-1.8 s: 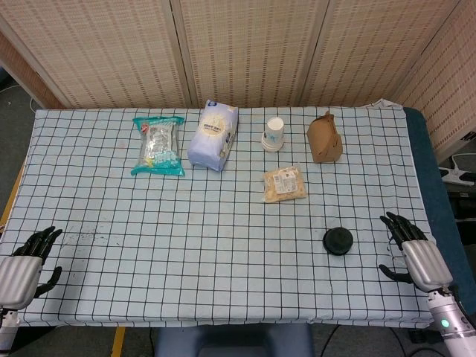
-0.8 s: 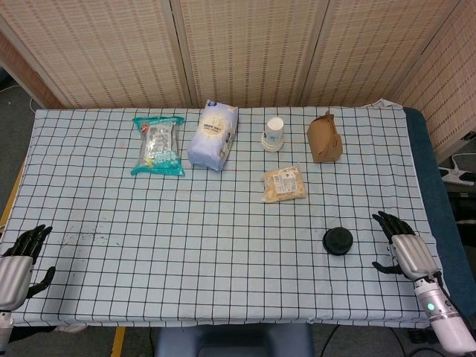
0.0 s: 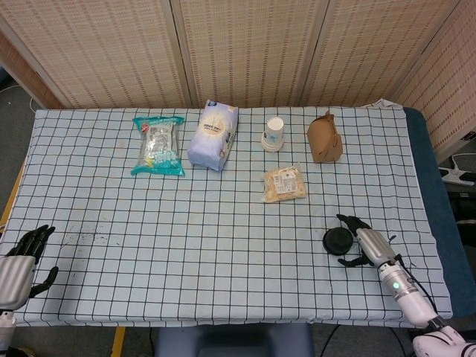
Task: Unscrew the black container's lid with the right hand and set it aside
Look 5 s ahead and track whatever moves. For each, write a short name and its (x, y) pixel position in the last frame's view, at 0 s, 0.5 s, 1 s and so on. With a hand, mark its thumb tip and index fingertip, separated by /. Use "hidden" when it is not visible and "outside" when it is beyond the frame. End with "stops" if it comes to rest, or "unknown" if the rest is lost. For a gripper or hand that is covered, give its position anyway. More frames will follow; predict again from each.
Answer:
black container lid: (338, 241) (338, 241) (338, 241) (340, 241) (343, 227) (319, 232) (325, 231) (325, 234) (308, 243) (324, 231) (314, 230)
black container base with dice: (337, 242) (336, 242) (336, 242) (338, 242) (341, 228) (314, 234) (322, 233) (325, 235) (307, 244) (321, 231) (311, 231)
right robot hand: (338, 260)/(337, 216) (335, 259)/(331, 220) (332, 258)/(329, 226) (335, 257)/(333, 228) (337, 242)/(337, 213) (314, 251)/(310, 220) (322, 249)/(316, 218) (324, 250)/(317, 220) (306, 260)/(301, 229) (319, 247)/(315, 218) (309, 248)/(305, 217)

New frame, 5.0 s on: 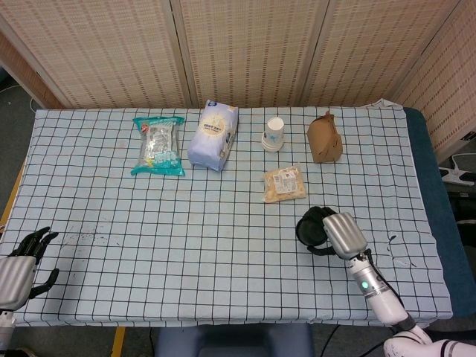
black container lid: (313, 230) (323, 232) (322, 233) (323, 236) (328, 240) (326, 237) (326, 237) (327, 233) (335, 220) (360, 220) (354, 221)
black container base with dice: (310, 231) (321, 233) (321, 234) (322, 236) (327, 240) (324, 236) stops
right robot hand: (309, 248)/(304, 216) (318, 248)/(313, 218) (318, 249)/(314, 219) (319, 251)/(316, 221) (325, 256)/(320, 226) (327, 251)/(320, 218) (328, 250)/(321, 220) (329, 248)/(323, 217) (337, 236)/(333, 205) (361, 234)/(359, 206) (362, 235)/(362, 202)

